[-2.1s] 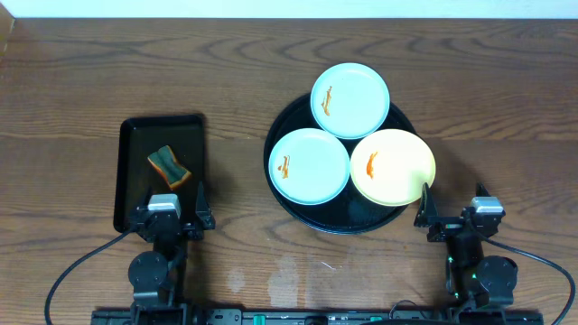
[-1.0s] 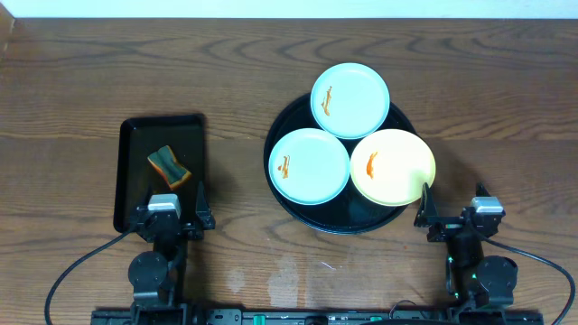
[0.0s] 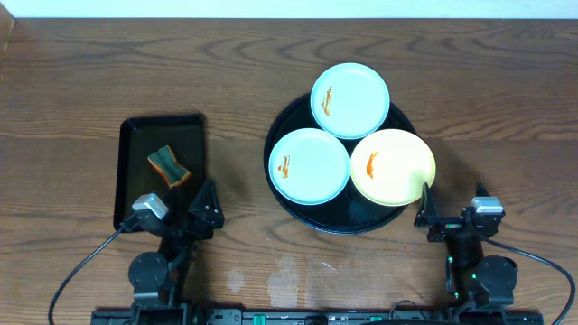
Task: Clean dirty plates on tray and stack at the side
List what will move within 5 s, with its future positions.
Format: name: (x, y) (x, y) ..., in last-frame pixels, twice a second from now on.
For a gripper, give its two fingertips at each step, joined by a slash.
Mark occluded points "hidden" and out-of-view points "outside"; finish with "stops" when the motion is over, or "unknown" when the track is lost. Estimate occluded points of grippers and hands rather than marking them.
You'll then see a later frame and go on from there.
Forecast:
green and orange sponge: (169, 167) (169, 167) (169, 167) (169, 167) (169, 168) (168, 169) (168, 171) (168, 171) (168, 170) (162, 161) (152, 147)
robot's left gripper: (179, 188)/(209, 180) (168, 187)/(195, 172) (148, 162)/(190, 137) (146, 166)/(182, 142) (148, 180)/(176, 159) (160, 170)/(165, 166) (160, 189)/(182, 172) (173, 181)/(175, 179) (173, 177)/(174, 176) (159, 156)/(160, 154) (153, 151)/(155, 150)

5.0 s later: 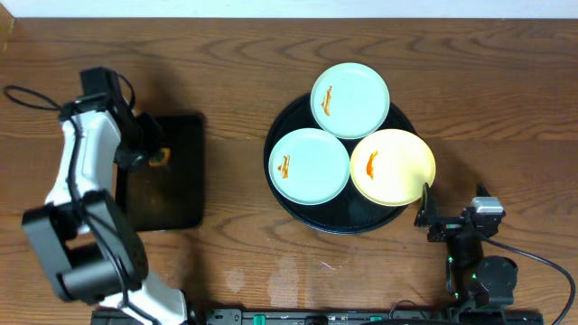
green and orange sponge: (152, 147) (126, 114) (150, 150) (133, 125) (116, 97) (140, 126) (99, 87) (144, 138) (113, 101) (120, 110) (142, 130)
robot's left gripper: (153, 151)/(155, 150) (127, 122)/(128, 120) (148, 152)/(150, 151) (138, 143)/(140, 142) (109, 102)/(111, 101) (139, 138)/(141, 137) (99, 98)/(101, 97) (141, 146)/(143, 145) (136, 144)/(138, 143) (94, 107)/(97, 106) (137, 132)/(139, 131)

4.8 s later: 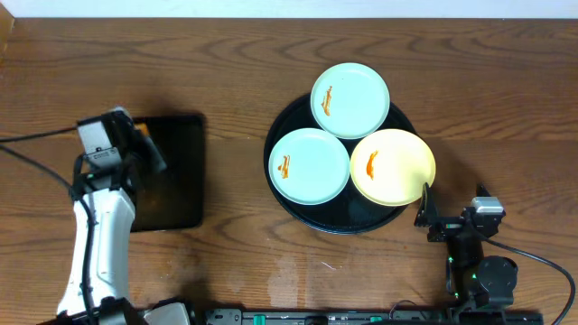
green and orange sponge: (147, 142) (134, 112) (256, 139) (306, 161) (305, 167) stops
robot's left gripper: (144, 152)/(146, 151) (139, 124)/(141, 123) (257, 148)/(259, 147) (310, 170)/(312, 169) (296, 168)/(322, 163) (203, 155)/(237, 140) (197, 167)/(230, 151) stops
robot's right gripper: (426, 184)/(475, 184) (426, 184)/(475, 184) (426, 184)/(475, 184) (426, 184)/(475, 184) (426, 184)/(475, 184) (427, 182)/(478, 181) (399, 195)/(445, 168) (382, 136)/(414, 109) (328, 139)/(369, 131) (333, 142)/(362, 135) (330, 151)/(350, 143)

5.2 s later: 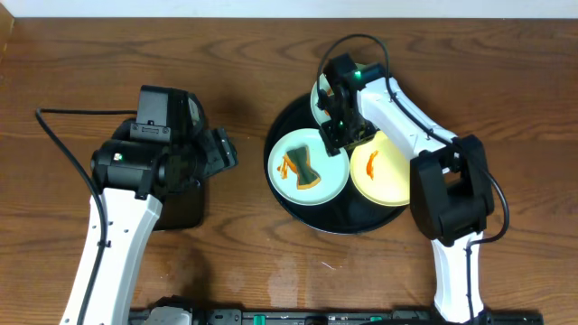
green and orange sponge: (302, 167) (302, 168) (302, 168) (303, 169) (305, 169) (304, 169) (304, 169) (304, 169) (305, 169) (309, 167) (314, 165)
robot's left gripper: (198, 167)/(232, 151) (198, 167)/(232, 150) (204, 167)/(238, 151) (216, 167)/(250, 153) (220, 168)/(253, 154) (240, 169)/(270, 159) (285, 171)/(308, 163) (292, 174)/(315, 169) (290, 167)/(311, 161) (301, 170)/(303, 169) (309, 152)/(311, 152)
robot's right gripper: (330, 153)/(351, 146) (333, 156)/(344, 152) (337, 159)/(345, 156) (338, 160)/(347, 157) (348, 155)/(348, 155) stops

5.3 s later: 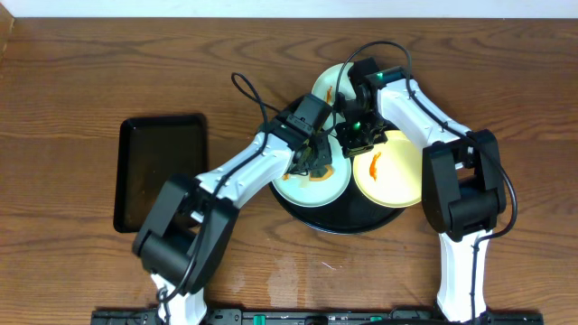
green and orange sponge: (317, 163) (313, 165) (310, 165) (306, 164) (292, 151) (256, 143) (216, 148) (215, 152) stops
light blue plate: (312, 168) (311, 168) (310, 168) (310, 169) (309, 169) (311, 163) (315, 154) (315, 152) (315, 151) (312, 150) (309, 149)
robot's left gripper: (315, 161)/(317, 160) (287, 167)/(289, 167) (286, 146)/(288, 145) (300, 163)/(302, 162) (270, 164)/(271, 164) (236, 130)/(238, 129) (197, 141)/(199, 140) (201, 147)/(203, 146) stops
robot's right gripper: (346, 155)/(346, 155) (346, 156)/(346, 156) (346, 156)/(346, 156) (346, 157)/(346, 157) (346, 158)/(346, 158) (346, 151)/(346, 151) (355, 121)/(355, 121) (341, 124)/(353, 118) (344, 136)/(365, 130) (339, 136)/(356, 131) (344, 136)/(344, 136)

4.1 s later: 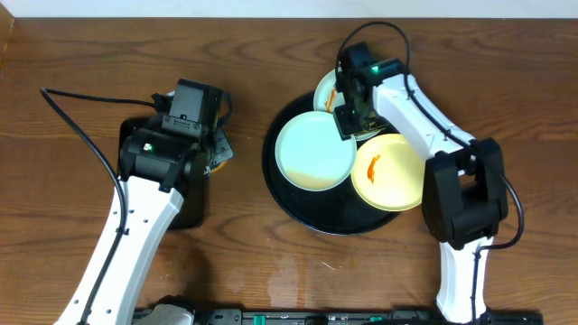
light blue plate: (315, 151) (312, 150) (308, 149) (320, 135) (331, 136) (329, 140) (340, 132) (353, 118) (402, 102) (461, 114) (458, 121)
robot's right gripper: (343, 134)/(363, 128) (338, 138)/(355, 134) (343, 136)/(343, 136) (357, 119)/(357, 119) (361, 114)/(361, 114) (347, 109)/(347, 109) (361, 106)/(361, 106) (360, 113)/(360, 113) (476, 96)/(476, 96) (502, 130)/(502, 130) (460, 118)/(484, 136)

